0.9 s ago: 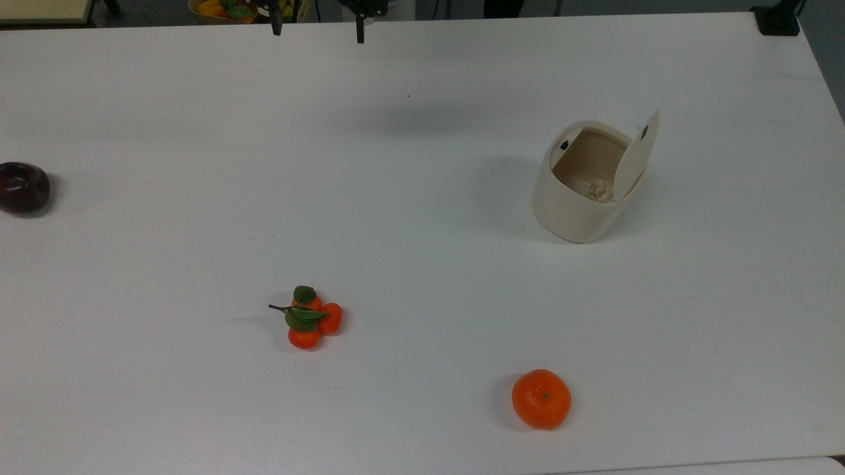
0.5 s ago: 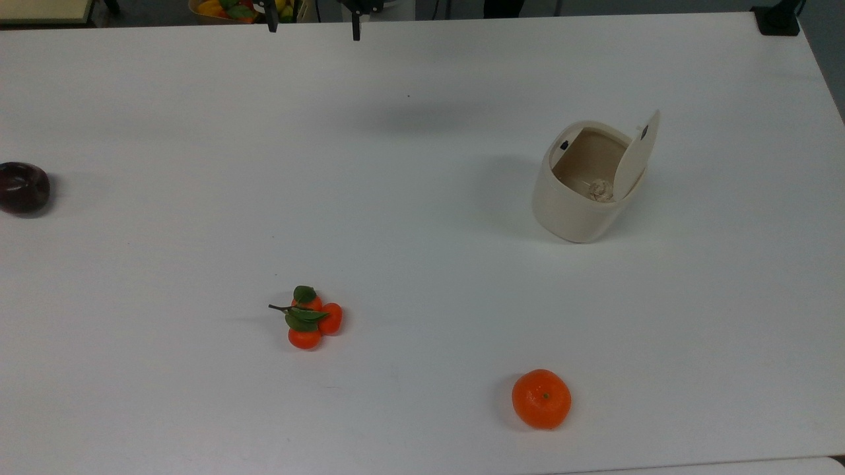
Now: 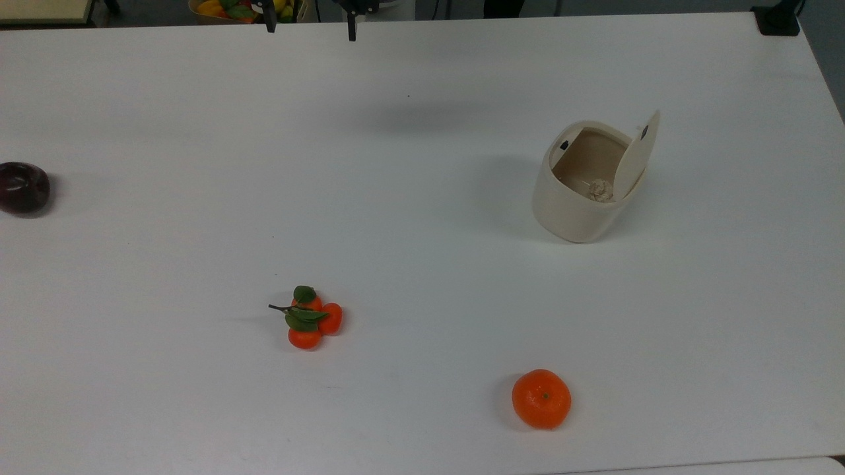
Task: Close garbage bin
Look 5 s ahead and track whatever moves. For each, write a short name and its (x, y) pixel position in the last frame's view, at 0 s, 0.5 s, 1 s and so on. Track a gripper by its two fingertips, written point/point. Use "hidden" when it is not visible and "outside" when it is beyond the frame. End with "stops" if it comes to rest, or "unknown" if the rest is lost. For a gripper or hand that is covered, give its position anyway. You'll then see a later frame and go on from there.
beige garbage bin lid: (636, 156) (636, 156) (636, 156) (636, 156) (636, 156) (636, 156) (636, 156) (635, 157) (619, 157) (606, 158) (598, 161)
gripper: (275, 28)/(349, 36) (298, 38)/(326, 41) (314, 40)/(315, 40) (403, 51)/(404, 51) (551, 64)/(551, 64) (640, 104)/(641, 104) (668, 117)/(669, 117) (660, 133)/(660, 133) (627, 139)/(627, 138) (592, 135)/(592, 134) (578, 145)/(579, 145)

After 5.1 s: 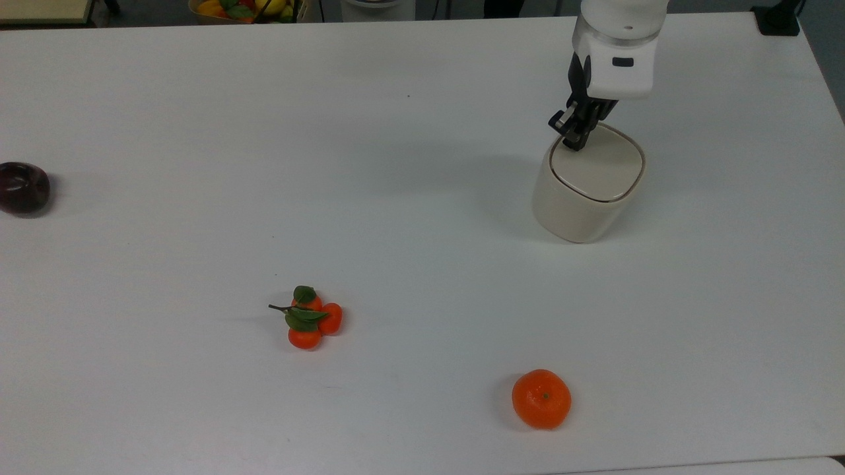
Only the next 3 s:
gripper: (577, 148)/(577, 148) (575, 150)/(576, 150) (575, 151)/(576, 151) (574, 151)/(574, 151) (506, 133)/(507, 133) (368, 90)/(369, 90) (307, 42)/(308, 42)

